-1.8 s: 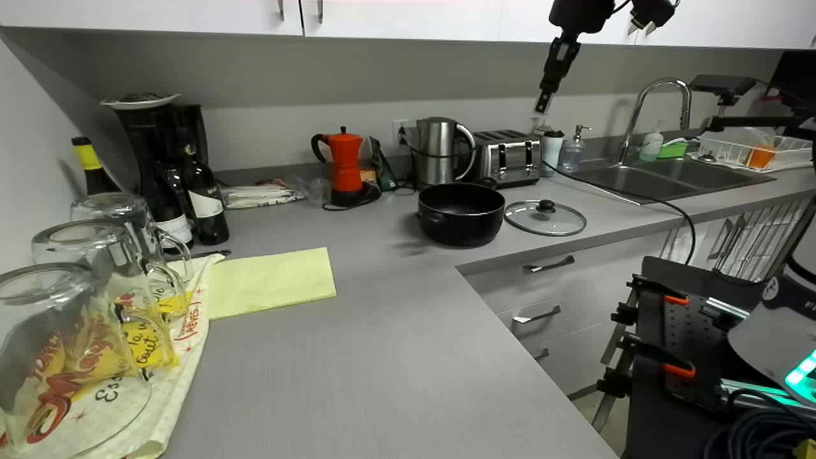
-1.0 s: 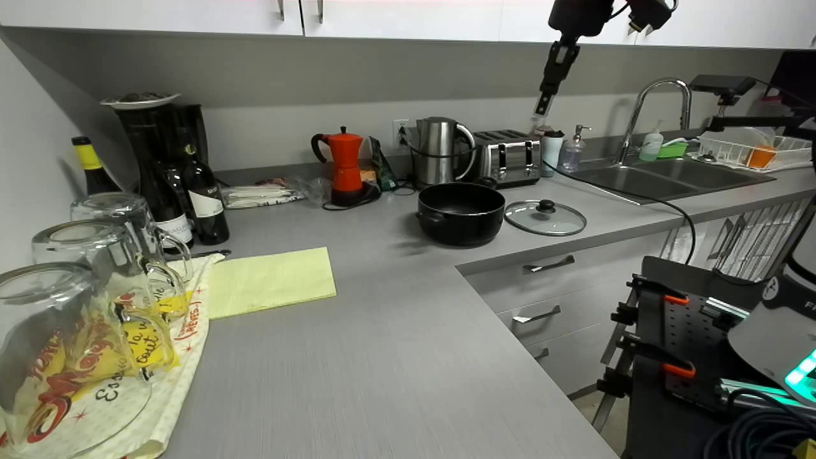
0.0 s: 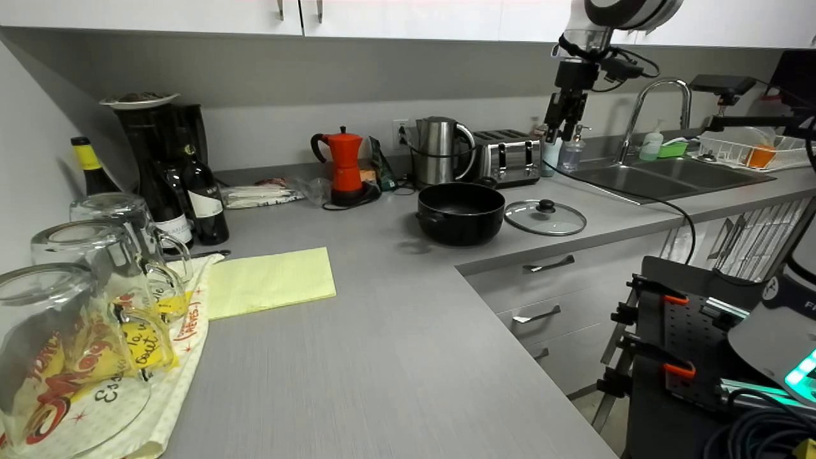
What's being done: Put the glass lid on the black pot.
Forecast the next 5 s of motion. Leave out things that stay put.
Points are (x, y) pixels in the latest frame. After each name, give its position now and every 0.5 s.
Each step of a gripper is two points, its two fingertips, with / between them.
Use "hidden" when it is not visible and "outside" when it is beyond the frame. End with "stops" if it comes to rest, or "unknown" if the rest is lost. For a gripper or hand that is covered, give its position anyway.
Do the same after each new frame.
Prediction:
gripper: (564, 141)/(548, 145) (561, 158)/(540, 160) (568, 175)/(543, 176) (578, 187)/(550, 189) (576, 189)/(548, 191) (567, 194)/(539, 196) (560, 200)/(533, 202) (559, 202)/(533, 204) (552, 205)/(538, 206) (550, 202)/(536, 203) (552, 193)/(538, 194)

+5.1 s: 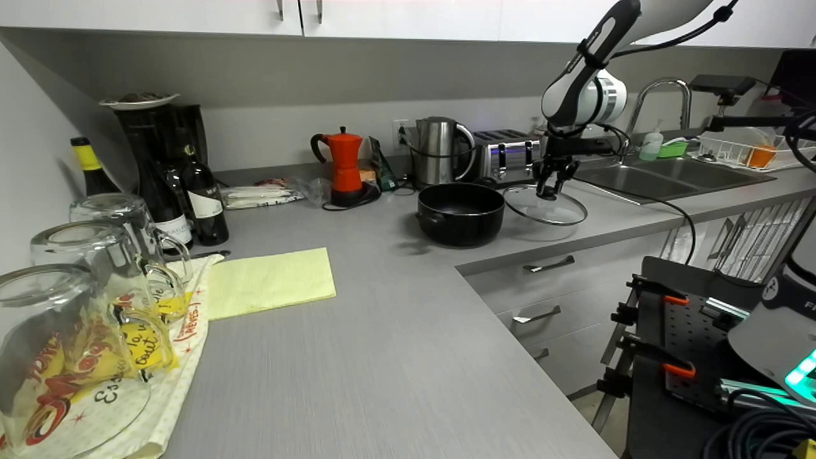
glass lid: (544, 204) (548, 199) (544, 187) (532, 175) (516, 163) (496, 164) (478, 172) (465, 180) (462, 187) (460, 193) (459, 196)
gripper: (554, 192)/(539, 193) (557, 186)/(544, 187) (552, 173)/(540, 175) (540, 161)/(528, 164) (525, 149)/(515, 152) (504, 148)/(495, 152) (483, 157)/(474, 160) (471, 163)/(463, 167) (467, 171)/(459, 176) (463, 176)/(455, 182) (462, 179)/(454, 184)

